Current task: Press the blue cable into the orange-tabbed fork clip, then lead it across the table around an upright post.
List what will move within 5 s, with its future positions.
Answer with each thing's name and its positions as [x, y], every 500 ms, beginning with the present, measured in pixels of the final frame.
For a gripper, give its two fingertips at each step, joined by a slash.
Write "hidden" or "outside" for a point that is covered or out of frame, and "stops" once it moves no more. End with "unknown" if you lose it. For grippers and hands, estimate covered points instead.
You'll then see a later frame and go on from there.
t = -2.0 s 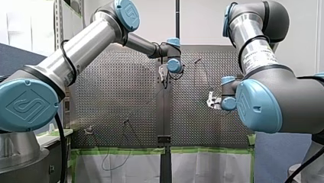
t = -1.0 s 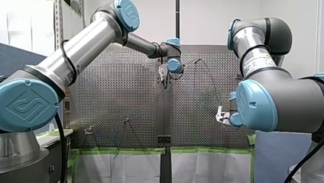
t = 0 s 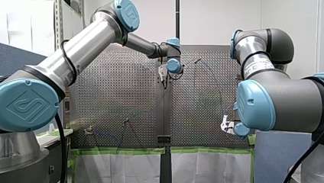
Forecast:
left gripper: [181, 70]/[179, 73] [182, 71]/[180, 74] [184, 73]/[182, 76] [184, 66]/[182, 69] [188, 61]/[186, 65] [192, 51]/[190, 55] [191, 58]/[189, 62] [192, 59]/[189, 63] [194, 57]/[192, 61] [192, 58]/[189, 62] [188, 59]/[186, 63]

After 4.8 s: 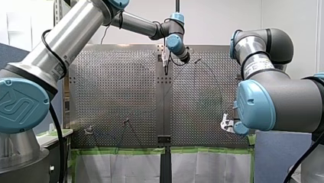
left gripper: [189, 59]/[186, 63] [188, 59]/[185, 63] [188, 59]/[186, 63] [184, 51]/[182, 55] [178, 41]/[176, 45] [172, 31]/[170, 35] [168, 28]/[166, 32] [167, 38]/[165, 42] [168, 58]/[166, 62] [163, 72]/[161, 76] [156, 83]/[154, 87]

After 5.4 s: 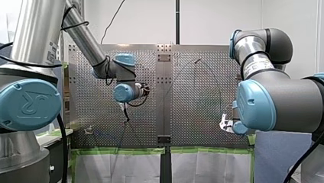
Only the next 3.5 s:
left gripper: [149, 90]/[147, 94] [143, 98]/[141, 102] [139, 102]/[138, 106] stops

